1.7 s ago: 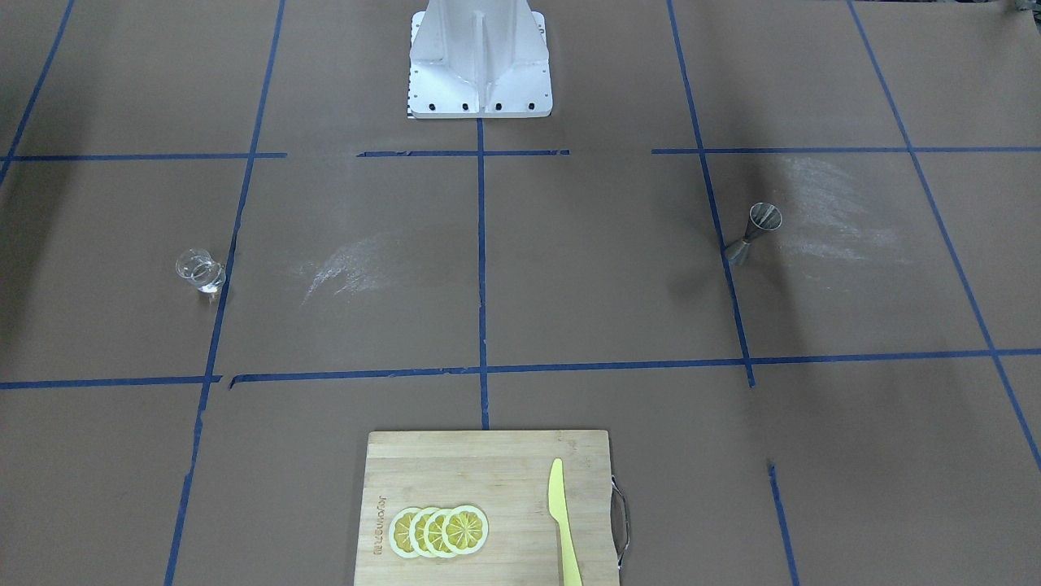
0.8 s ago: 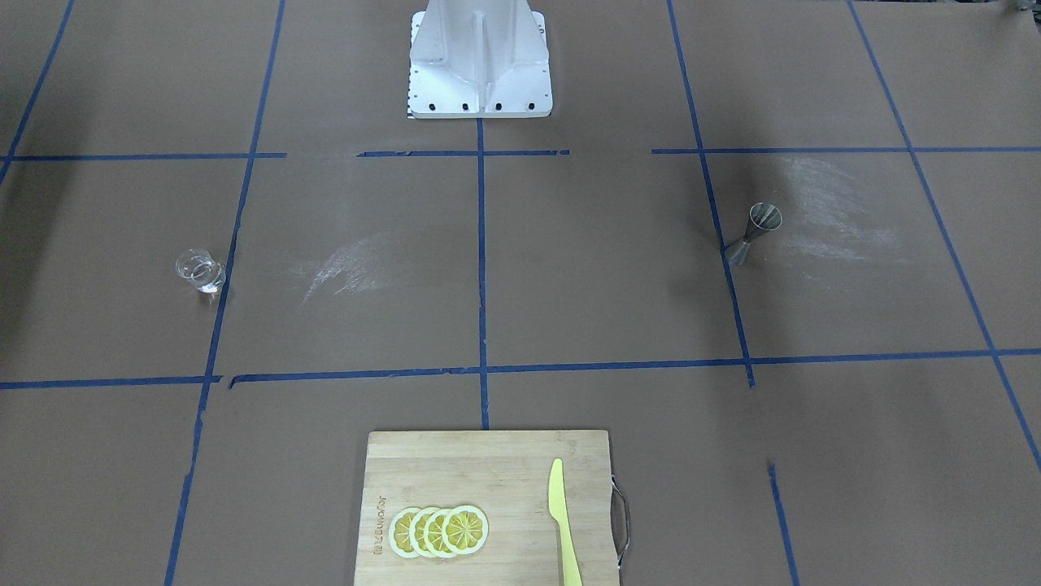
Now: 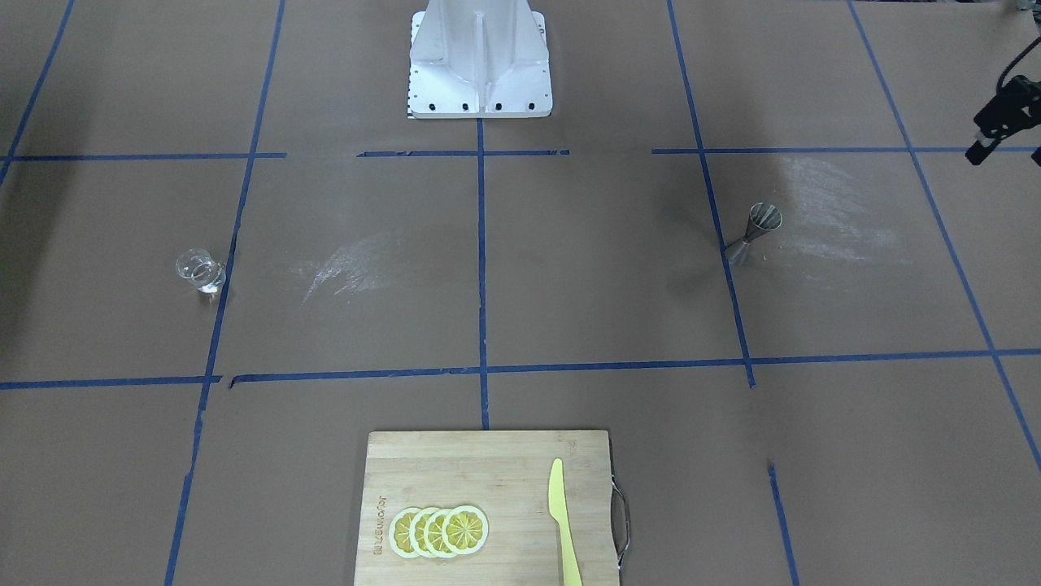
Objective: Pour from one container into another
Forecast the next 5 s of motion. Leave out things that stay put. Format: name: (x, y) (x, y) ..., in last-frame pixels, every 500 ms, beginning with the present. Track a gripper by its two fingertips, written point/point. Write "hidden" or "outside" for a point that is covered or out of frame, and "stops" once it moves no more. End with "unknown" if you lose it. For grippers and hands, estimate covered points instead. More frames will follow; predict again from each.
robot's left gripper: (1035, 165)/(973, 163) (914, 137)/(858, 135) (853, 135)/(800, 131) (787, 141)/(742, 143) (759, 136)/(722, 139) (770, 148)/(728, 152) (774, 163)/(728, 167) (768, 181)/(722, 183) (769, 193)/(722, 197) (767, 205)/(719, 209) (784, 216)/(733, 222)
robot's right gripper: outside outside outside outside outside outside outside outside outside (1, 173)/outside (63, 177)/outside

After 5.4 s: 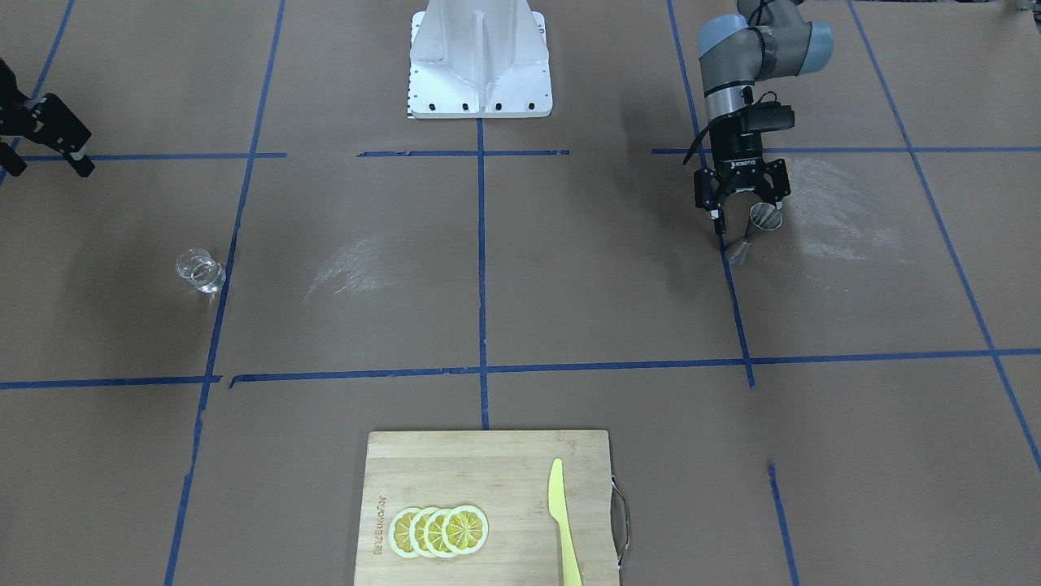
steel jigger: (753, 233) (753, 233) (753, 233) (753, 233) (753, 233) (753, 233) (752, 228) (750, 216) (748, 205) (716, 202) (683, 198)
robot's left gripper: (771, 228)/(722, 235) (769, 235)/(724, 242) (770, 241)/(730, 247) (764, 249)/(730, 254) (770, 252)/(737, 258) (768, 255)/(739, 260) (766, 257)/(742, 261) (755, 248)/(743, 249) (749, 237)/(737, 238) (727, 234)/(715, 233) (685, 235)/(672, 233)
robot's right gripper: (86, 174)/(23, 173) (108, 138)/(46, 138) (149, 138)/(88, 136) (151, 138)/(90, 136) (152, 138)/(91, 135) (152, 138)/(91, 135) (152, 138)/(91, 135) (152, 138)/(92, 135) (161, 142)/(99, 140) (190, 158)/(124, 156) (202, 165)/(135, 166)

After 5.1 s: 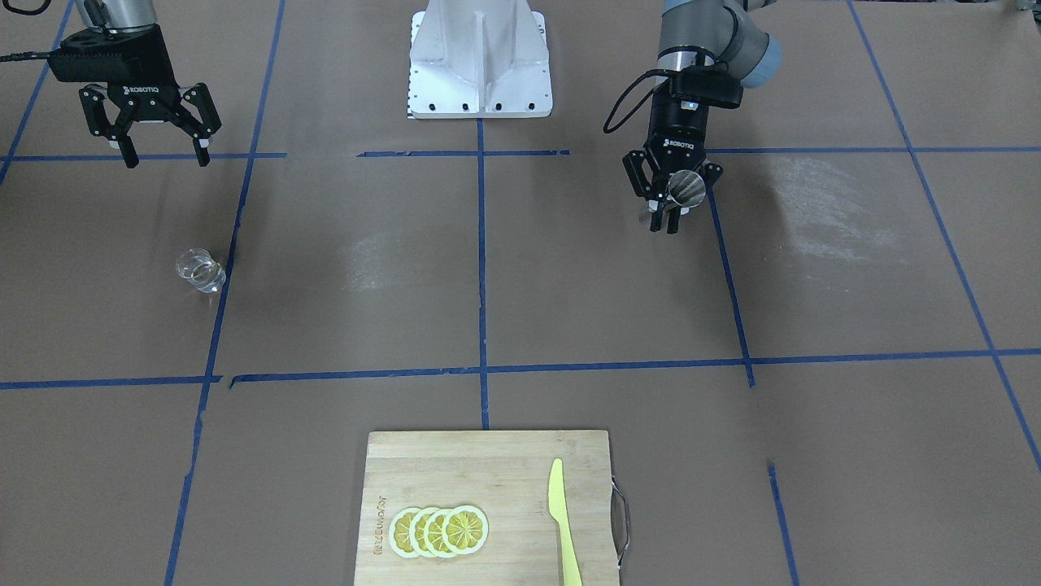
steel jigger: (675, 197) (646, 193) (643, 196) (645, 200) (646, 204) (648, 208) (650, 211) stops
robot's left gripper: (672, 234)/(658, 232) (637, 230)/(623, 227) (638, 238)/(624, 234) (639, 239)/(625, 236) (641, 244)/(627, 241) (644, 248)/(630, 245) (645, 250)/(631, 247) stops
robot's right gripper: (203, 168)/(136, 168) (208, 187)/(140, 187) (215, 216)/(148, 216) (215, 226)/(149, 226) (227, 238)/(163, 240) (241, 251)/(179, 253) (233, 259)/(170, 260) (235, 270)/(172, 270) (230, 278)/(167, 277) (234, 284)/(171, 283) (235, 285)/(172, 283)

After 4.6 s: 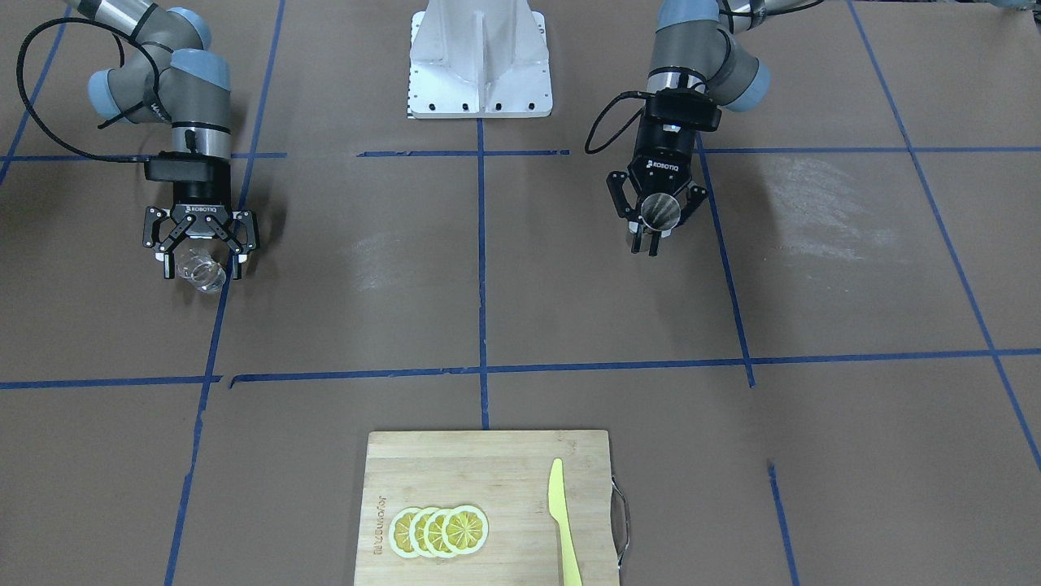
steel jigger: (654, 218) (654, 218) (654, 218) (654, 218) (654, 218) (653, 220) (632, 228) (603, 233) (570, 232) (538, 228) (507, 225)
small clear glass cup: (200, 270) (200, 270) (200, 270) (202, 271) (205, 272) (209, 272) (237, 271) (265, 273) (289, 273) (308, 269) (328, 265)
robot's left gripper: (650, 256)/(636, 254) (650, 256)/(636, 254) (650, 257)/(636, 254) (650, 256)/(636, 254) (650, 257)/(636, 255) (650, 258)/(636, 256) (638, 263)/(624, 260) (603, 270)/(589, 267) (573, 272)/(559, 269) (533, 267)/(520, 263) (503, 258)/(491, 253)
robot's right gripper: (234, 284)/(172, 283) (235, 285)/(172, 283) (236, 285)/(174, 284) (236, 286)/(178, 286) (224, 292)/(189, 291) (227, 291)/(193, 293) (247, 290)/(212, 295) (294, 290)/(258, 298) (303, 301)/(265, 312) (331, 298)/(291, 310) (355, 287)/(315, 300)

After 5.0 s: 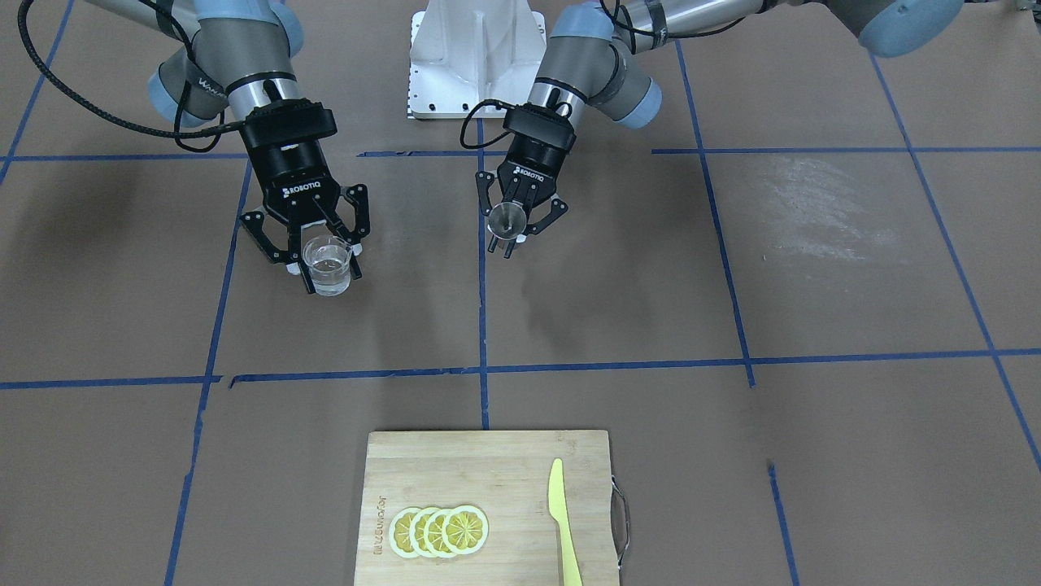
steel jigger: (507, 225) (492, 223) (477, 222) (463, 221) (455, 220) (451, 218) (447, 216) stops
small clear glass cup: (327, 265) (349, 251) (370, 237) (389, 226) (393, 223) (389, 218) (386, 215) (387, 213) (387, 211) stops
robot's left gripper: (505, 258)/(492, 254) (475, 253)/(463, 248) (464, 250)/(452, 244) (463, 253)/(451, 247) (453, 253)/(441, 246) (449, 253)/(437, 246) (447, 250)/(435, 243) stops
robot's right gripper: (354, 288)/(313, 301) (392, 270)/(352, 284) (410, 257)/(371, 271) (418, 245)/(381, 259) (420, 242)/(384, 256) (417, 232)/(380, 245) (411, 235)/(374, 248) (408, 236)/(373, 248) (409, 234)/(375, 246) (411, 231)/(379, 243) (411, 228)/(381, 239)

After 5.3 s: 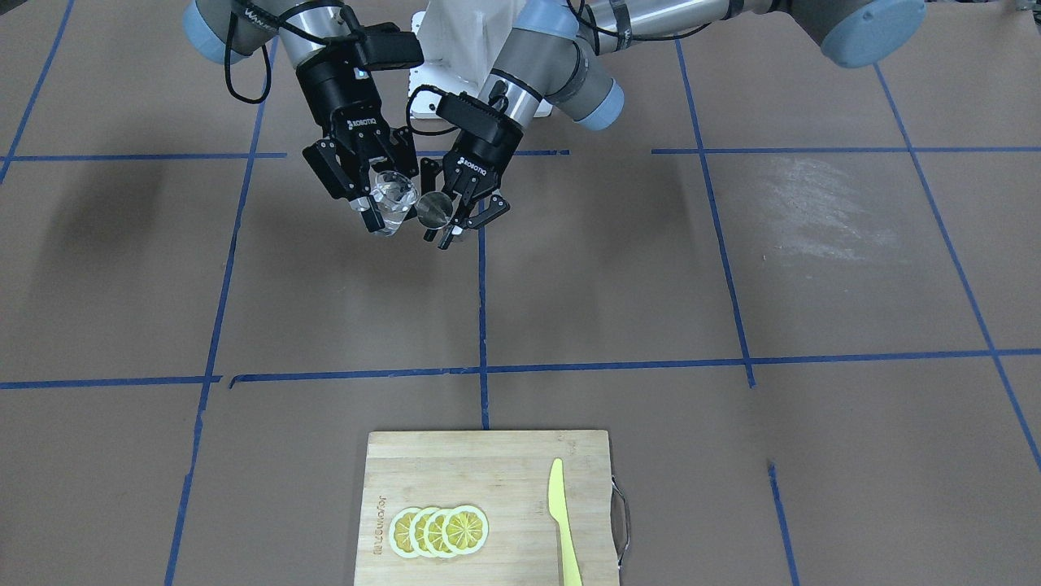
robot's right gripper: (410, 226)/(381, 237) (411, 223)/(383, 231) (406, 216)/(380, 222) (405, 214)/(381, 218) (415, 210)/(392, 213) stops

